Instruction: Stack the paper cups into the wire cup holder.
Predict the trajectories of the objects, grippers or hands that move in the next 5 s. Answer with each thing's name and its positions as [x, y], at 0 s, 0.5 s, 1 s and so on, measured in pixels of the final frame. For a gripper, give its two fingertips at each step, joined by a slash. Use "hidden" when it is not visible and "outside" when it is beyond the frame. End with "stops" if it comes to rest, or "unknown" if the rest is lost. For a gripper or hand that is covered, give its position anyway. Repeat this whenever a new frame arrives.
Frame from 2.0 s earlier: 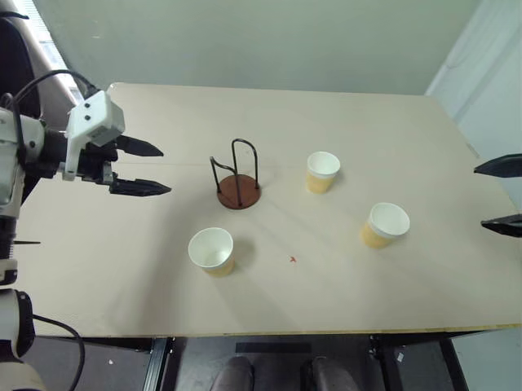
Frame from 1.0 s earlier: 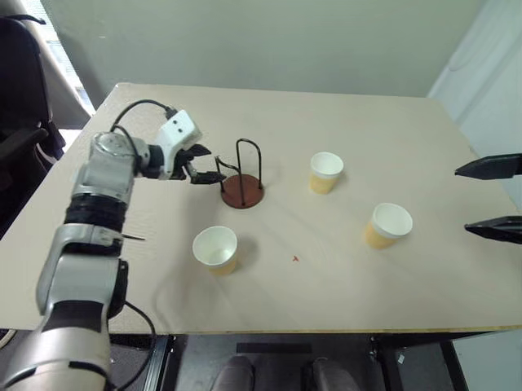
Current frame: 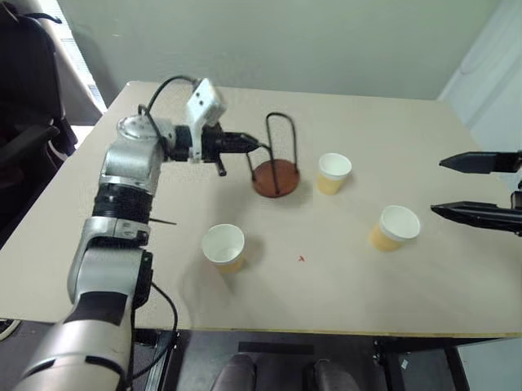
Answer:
wire cup holder with wooden base: [274, 161] [290, 218] [305, 259] [304, 258] [303, 256] [302, 256] [300, 256] [299, 256] [297, 256] [294, 257] [292, 257]
yellow and white paper cup: [396, 227] [396, 227] [396, 227] [396, 227] [396, 227] [394, 227] [391, 226] [388, 226] [363, 224] [313, 210] [309, 221]
yellow and white paper cup: [333, 173] [333, 173] [333, 173] [333, 173] [333, 173] [331, 173] [328, 173] [325, 173] [324, 173] [321, 173] [319, 173]
yellow and white paper cup: [223, 248] [223, 248] [223, 248] [223, 248] [223, 248] [222, 249] [219, 249] [217, 250] [215, 251] [211, 253] [210, 253]
left gripper: [259, 142]/[260, 146] [282, 193]/[282, 198] [304, 231]/[303, 237] [292, 214]/[288, 231] [280, 198]/[274, 224] [252, 189]/[248, 222] [214, 200]/[215, 234] [183, 210]/[188, 244] [181, 207]/[186, 242] [180, 210]/[185, 244] [178, 213]/[184, 246]
right gripper: [439, 164]/[431, 207] [434, 178]/[434, 226] [430, 190]/[436, 242] [429, 191]/[431, 240] [428, 193]/[425, 239] [419, 202]/[412, 239] [397, 213]/[391, 244] [379, 225]/[376, 244] [364, 223]/[356, 234] [322, 211]/[314, 227] [317, 222]/[311, 238]

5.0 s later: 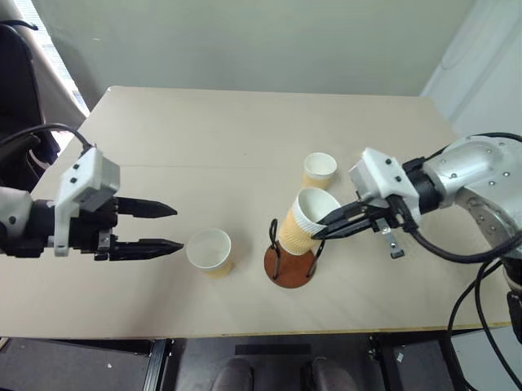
yellow and white paper cup: [309, 221] [291, 244] [292, 244] [294, 244] [298, 245] [285, 244] stops
yellow and white paper cup: [319, 173] [316, 173] [318, 170] [322, 167] [331, 159] [298, 207] [299, 213] [287, 237] stops
left gripper: [178, 213]/[184, 246] [176, 211]/[184, 244] [178, 211]/[184, 243] [178, 211]/[185, 244] [178, 211]/[186, 244] [185, 211]/[192, 244] [184, 215]/[190, 248] [183, 214]/[189, 247] [189, 214]/[195, 244] [211, 219]/[214, 244] [209, 228]/[211, 246]
right gripper: [317, 222]/[311, 238] [308, 166]/[314, 205] [321, 142]/[316, 169] [324, 155]/[318, 173] [335, 157]/[328, 170] [308, 209]/[302, 226] [304, 217]/[300, 231] [289, 210]/[309, 252] [322, 178]/[344, 235] [354, 183]/[374, 248] [358, 189]/[373, 250]

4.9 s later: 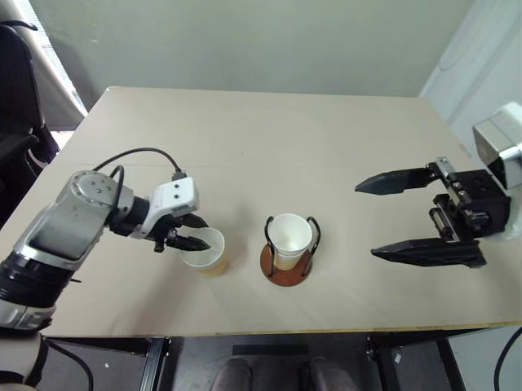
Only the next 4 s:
yellow and white paper cup: [204, 252] [202, 257] [256, 193] [279, 207] [285, 219] [291, 228] stops
left gripper: [209, 226]/[210, 248] [209, 233]/[213, 242] [261, 161]/[268, 173] [290, 177]/[294, 189] [300, 195]/[301, 205] [308, 192]/[297, 221] [276, 147]/[269, 189] [179, 173]/[185, 201] [165, 177]/[175, 203]
right gripper: [355, 190]/[371, 251] [369, 188]/[380, 247] [387, 187]/[397, 248] [389, 191]/[394, 254] [389, 193]/[391, 256] [387, 199]/[388, 260] [396, 209]/[396, 266] [449, 204]/[445, 243] [458, 196]/[454, 234]

